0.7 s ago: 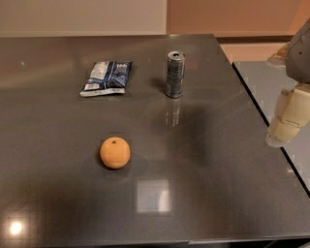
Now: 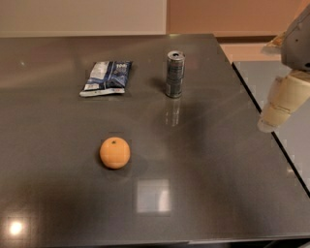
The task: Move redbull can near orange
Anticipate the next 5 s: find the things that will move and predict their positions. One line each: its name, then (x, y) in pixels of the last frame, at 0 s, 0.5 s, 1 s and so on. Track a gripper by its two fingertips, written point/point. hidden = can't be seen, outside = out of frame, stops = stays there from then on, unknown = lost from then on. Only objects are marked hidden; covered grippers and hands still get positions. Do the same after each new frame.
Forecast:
silver Red Bull can: (175, 75) (175, 75) (175, 75) (175, 75) (175, 75) (175, 75) (175, 75) (176, 74) (176, 78) (173, 88) (166, 105)
robot gripper: (264, 127)/(263, 51) (235, 107)/(239, 42) (209, 96)/(217, 40) (189, 88)/(201, 42) (181, 82)/(193, 47) (175, 78)/(184, 51) (172, 75)/(178, 58) (173, 73)/(177, 63) (174, 78)/(177, 67) (172, 89)/(174, 75) (167, 107)/(167, 88)

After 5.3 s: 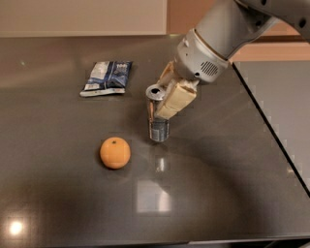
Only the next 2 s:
silver Red Bull can: (157, 113) (151, 122) (146, 126) (144, 128) (142, 126)
robot gripper: (159, 116)/(158, 95) (153, 124)/(150, 101) (149, 130)/(145, 105) (147, 132)/(142, 106) (145, 131)/(139, 103)

